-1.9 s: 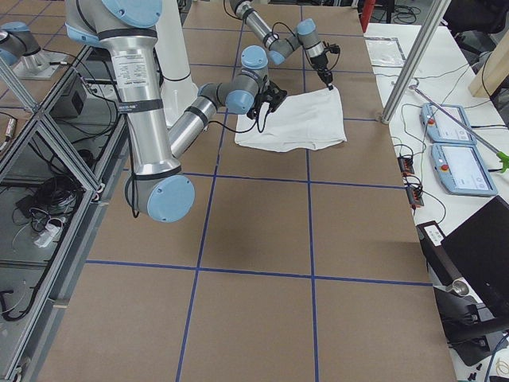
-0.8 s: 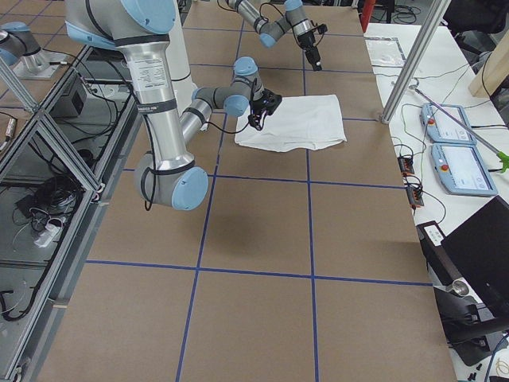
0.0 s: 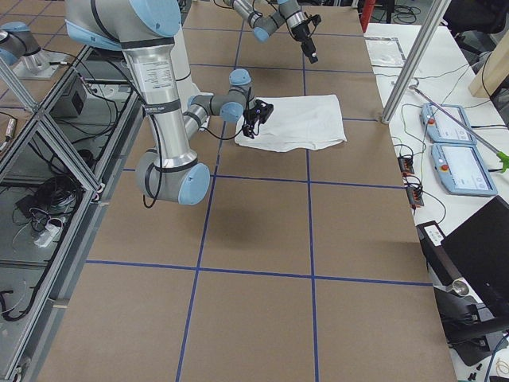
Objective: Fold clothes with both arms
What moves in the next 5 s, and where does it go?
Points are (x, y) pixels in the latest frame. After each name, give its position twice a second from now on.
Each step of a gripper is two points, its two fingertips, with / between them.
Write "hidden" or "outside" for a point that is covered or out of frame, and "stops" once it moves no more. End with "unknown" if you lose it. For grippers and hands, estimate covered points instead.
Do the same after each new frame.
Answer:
white garment: (293, 123) (293, 123) (293, 123) (293, 123) (291, 123) (289, 124) (288, 124) (288, 123) (288, 123) (285, 122) (279, 118)
robot's left gripper: (314, 64)/(316, 63) (315, 63)/(317, 62) (315, 63)/(317, 61) (315, 62)/(317, 60) (314, 61)/(317, 60) (308, 65)/(311, 62) (266, 85)/(270, 84) (239, 96)/(244, 97) (235, 99)/(238, 100) (236, 98)/(236, 99) (224, 83)/(225, 83)
robot's right gripper: (262, 124)/(253, 138) (258, 130)/(248, 143) (253, 135)/(243, 146) (249, 136)/(240, 146) (244, 140)/(243, 141) (241, 137)/(240, 138) (239, 129)/(238, 130) (239, 127)/(238, 128) (239, 128)/(238, 129) (239, 129)/(238, 130) (233, 123)/(233, 124)

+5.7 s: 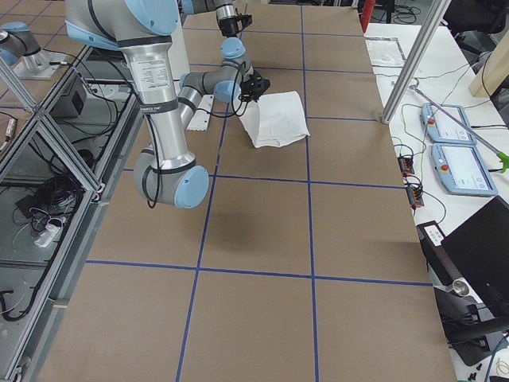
white garment: (270, 114) (276, 115) (281, 115) stops
robot's left gripper: (239, 67)/(240, 67) (258, 74)/(258, 75) (283, 79)/(284, 79) (305, 77)/(308, 79) (312, 64)/(313, 67) (319, 28)/(318, 32) outside/(319, 3) outside outside stops
robot's right gripper: (257, 100)/(256, 101) (284, 105)/(283, 106) (304, 111)/(302, 112) (329, 115)/(321, 128) (339, 136)/(333, 152) (350, 162)/(350, 180) (336, 181)/(337, 204) (320, 195)/(321, 221) (317, 200)/(319, 226) (316, 205)/(316, 231) (315, 208)/(315, 234)

